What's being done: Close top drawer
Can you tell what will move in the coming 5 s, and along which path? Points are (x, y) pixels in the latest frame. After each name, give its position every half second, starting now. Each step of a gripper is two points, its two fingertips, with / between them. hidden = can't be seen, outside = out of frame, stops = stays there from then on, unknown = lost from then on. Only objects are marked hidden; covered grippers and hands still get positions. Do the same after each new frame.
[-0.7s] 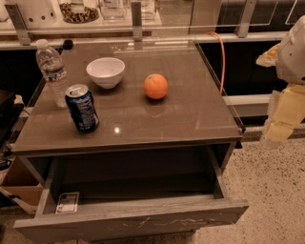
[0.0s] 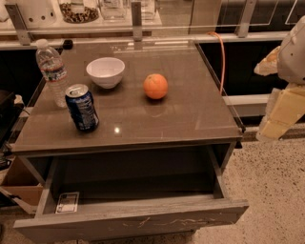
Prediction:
robot gripper with yellow fingers: (255, 71)/(263, 139) (262, 98)/(266, 128) (270, 131)/(272, 143) (274, 154)/(276, 161) (269, 166)/(272, 173) (258, 190)/(260, 197) (238, 213)/(238, 220) (227, 218)/(227, 225) (218, 221)/(218, 228) (212, 221)/(212, 228) (206, 218)/(206, 224)

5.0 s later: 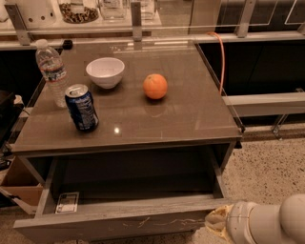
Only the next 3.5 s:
gray wooden drawer with scratches: (132, 194) (132, 189) (132, 183) (132, 178) (132, 171) (131, 166) stops
robot gripper with yellow fingers: (206, 218)/(206, 224) (198, 210)/(198, 216) (190, 202)/(190, 207) (186, 195)/(186, 199) (184, 183)/(183, 187) (183, 175)/(183, 179) (182, 174)/(181, 179) (182, 179)/(181, 184)

